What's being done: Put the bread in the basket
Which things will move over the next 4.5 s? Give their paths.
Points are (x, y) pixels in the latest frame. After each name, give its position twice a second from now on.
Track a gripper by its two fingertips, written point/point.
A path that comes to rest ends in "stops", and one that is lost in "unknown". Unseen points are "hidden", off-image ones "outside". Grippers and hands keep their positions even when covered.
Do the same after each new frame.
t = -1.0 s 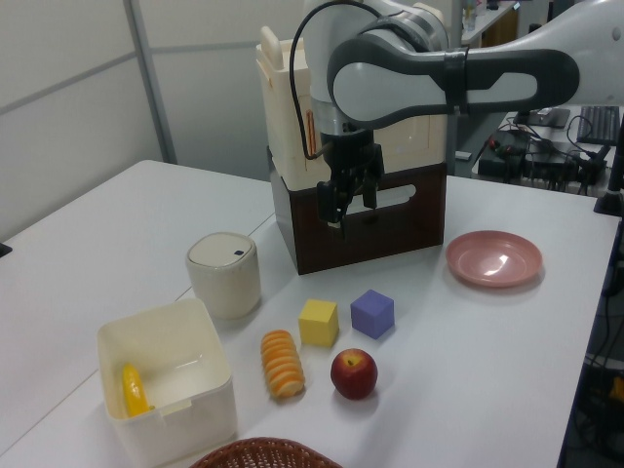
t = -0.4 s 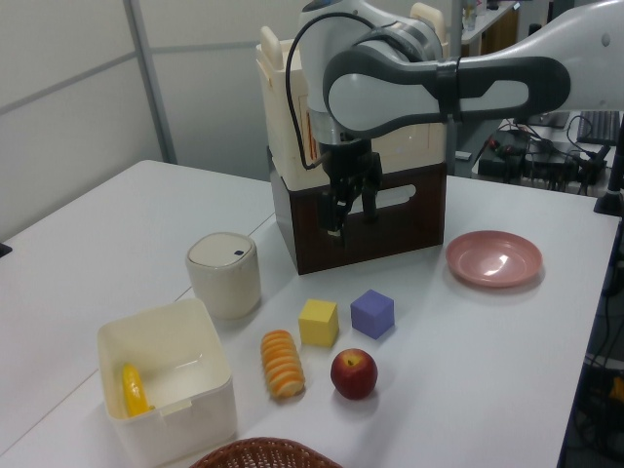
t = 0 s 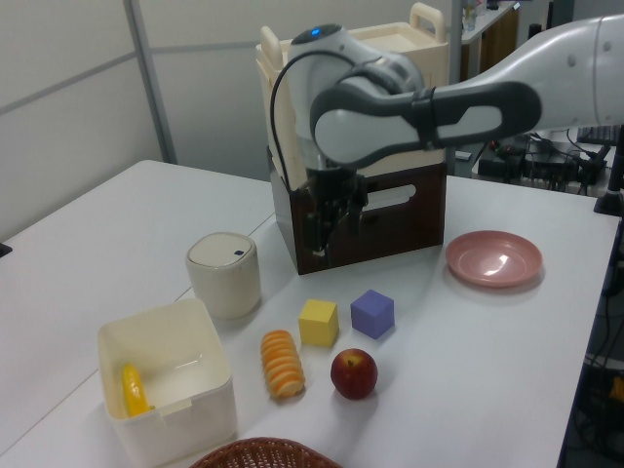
striped bread roll: (282, 364) (282, 364) (282, 364) (277, 366) (279, 365) (285, 351) (297, 350) (275, 423) hidden hidden
gripper: (355, 233)/(327, 262) (332, 281)/(299, 307) (320, 337)/(285, 363) (307, 359)/(270, 384) (293, 372)/(274, 384) (304, 352)/(288, 364) (315, 350)/(299, 366) (289, 417)/(274, 441) (291, 440)/outside (287, 323)/(255, 366)

